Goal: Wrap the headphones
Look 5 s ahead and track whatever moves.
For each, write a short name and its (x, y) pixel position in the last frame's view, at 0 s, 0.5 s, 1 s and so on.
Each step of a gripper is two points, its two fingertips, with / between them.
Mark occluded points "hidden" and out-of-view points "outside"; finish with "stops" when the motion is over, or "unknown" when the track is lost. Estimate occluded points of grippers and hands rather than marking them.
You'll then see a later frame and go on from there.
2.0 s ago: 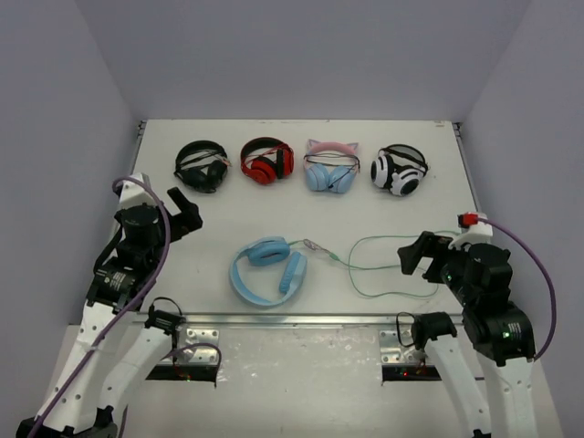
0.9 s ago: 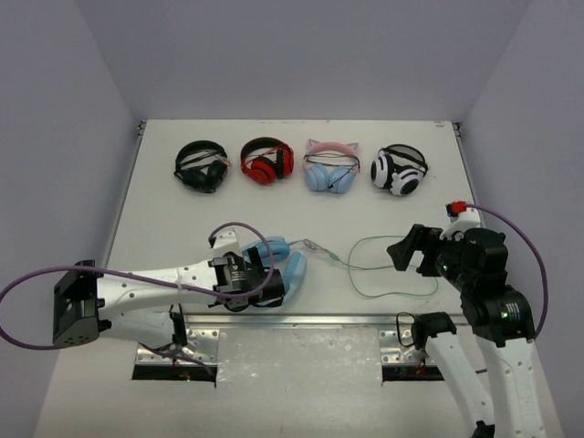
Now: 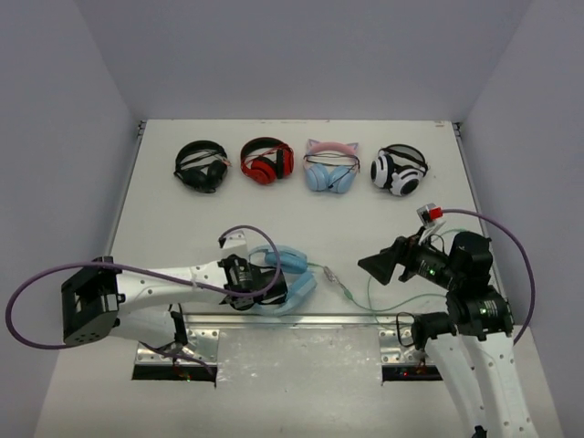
light blue headphones: (279, 280) (290, 229) (278, 187) (274, 197) (283, 226) (297, 237) (303, 242) (313, 258) (314, 269) (313, 254) (318, 219)
green headphone cable: (394, 281) (390, 275) (373, 257) (372, 257) (367, 260) (366, 270) (363, 266) (360, 266) (356, 261) (358, 249) (358, 227)
robot's left gripper: (237, 284)/(238, 284) (238, 230)/(239, 229) (224, 173)/(226, 173) (224, 198)/(225, 199) (245, 209)/(246, 210) (273, 207)/(274, 208) (269, 202)/(270, 203) (287, 224)/(288, 225) (294, 230)/(295, 231) (286, 219)/(287, 221) (280, 190)/(282, 191)
robot's right gripper: (360, 261)/(378, 252) (344, 255)/(356, 244) (338, 261)/(338, 261) (378, 216)/(378, 216) (360, 211)/(360, 211) (319, 244)/(319, 244) (320, 241)/(320, 241) (331, 222)/(331, 222) (335, 214)/(335, 214) (350, 207)/(350, 207) (328, 211)/(337, 201)

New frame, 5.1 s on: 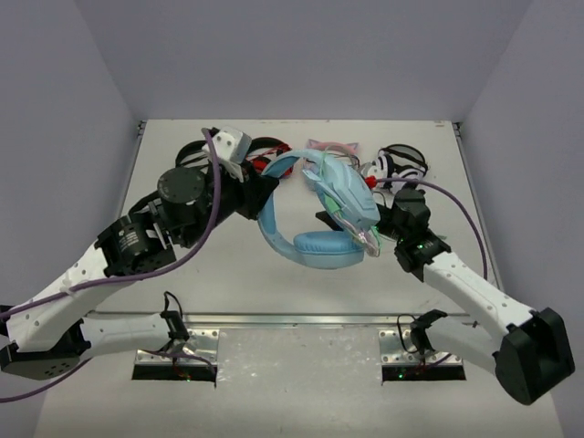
light blue headphones: (319, 210) (276, 124) (273, 121) (282, 189) (301, 245) (308, 253) (306, 254) (295, 221) (282, 187) (281, 167) (284, 154)
green headphone cable: (358, 221) (320, 178) (302, 203) (312, 225) (324, 249) (323, 253) (322, 246) (307, 212) (291, 181) stops
robot's left gripper: (275, 178)/(276, 178) (215, 128)/(216, 128) (214, 123)/(216, 122) (239, 192)/(240, 192) (273, 230)/(274, 231) (268, 221)/(269, 222) (272, 219)/(274, 221) (263, 189)/(265, 190) (222, 155)/(225, 156) (217, 152)/(220, 152) (224, 141)/(227, 140)
robot's right gripper: (317, 213)/(324, 202) (298, 237)/(298, 236) (306, 273)/(306, 273) (310, 225)/(310, 225) (325, 201)/(325, 201) (332, 190)/(332, 190) (339, 187)/(343, 184) (312, 205)/(317, 199) (313, 216)/(313, 216) (290, 247)/(290, 247) (266, 284)/(266, 284)

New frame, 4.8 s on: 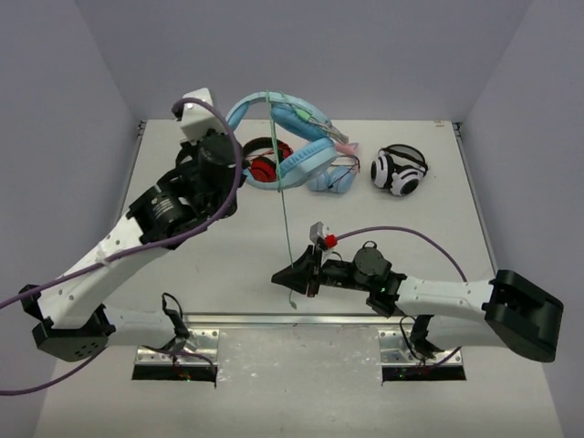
light blue headphones: (282, 140) (287, 183) (292, 226) (301, 248) (311, 250) (315, 255) (318, 257) (310, 242) (284, 244) (242, 239) (214, 243)
green headphone cable: (287, 169) (291, 197) (296, 225) (309, 244) (321, 246) (323, 251) (325, 250) (316, 237) (291, 240) (248, 234) (218, 239)
robot's left gripper: (222, 136)/(225, 135) (222, 160)/(224, 160) (254, 199)/(256, 200) (277, 216)/(279, 218) (284, 218)/(286, 219) (284, 213)/(285, 215) (293, 215)/(294, 216) (299, 203)/(301, 205) (283, 200)/(283, 202) (241, 200)/(241, 202) (216, 212)/(216, 213)
robot's right gripper: (272, 280)/(272, 280) (264, 274)/(264, 274) (315, 228)/(315, 228) (339, 202)/(341, 199) (351, 201)/(351, 201) (344, 216)/(346, 213) (337, 224)/(345, 217) (359, 226)/(372, 222) (375, 215)/(395, 215) (361, 247)/(378, 241) (352, 263)/(369, 250)

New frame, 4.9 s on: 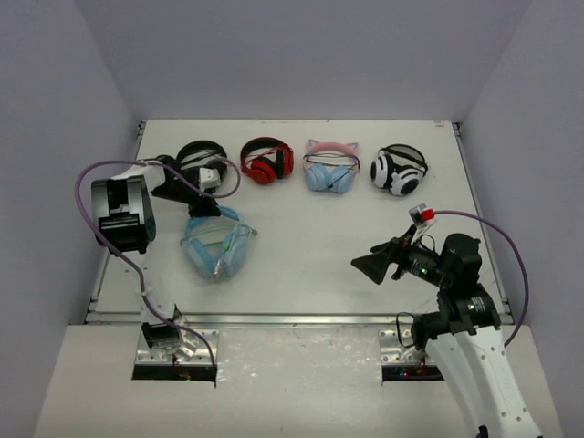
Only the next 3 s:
light blue headphones: (217, 244) (205, 240) (205, 236) stops
green headphone cable: (221, 240) (210, 236) stops
robot's left gripper: (221, 212)/(221, 213) (209, 209)/(209, 210) (210, 203)/(211, 208) (197, 179)/(209, 202) (156, 143)/(191, 144) (128, 215)/(162, 199) (128, 219)/(162, 204)
robot's right gripper: (353, 261)/(369, 250) (352, 262)/(369, 250) (350, 261)/(367, 247) (351, 262)/(368, 247) (361, 246)/(386, 239) (393, 240)/(427, 240) (418, 251)/(457, 251)

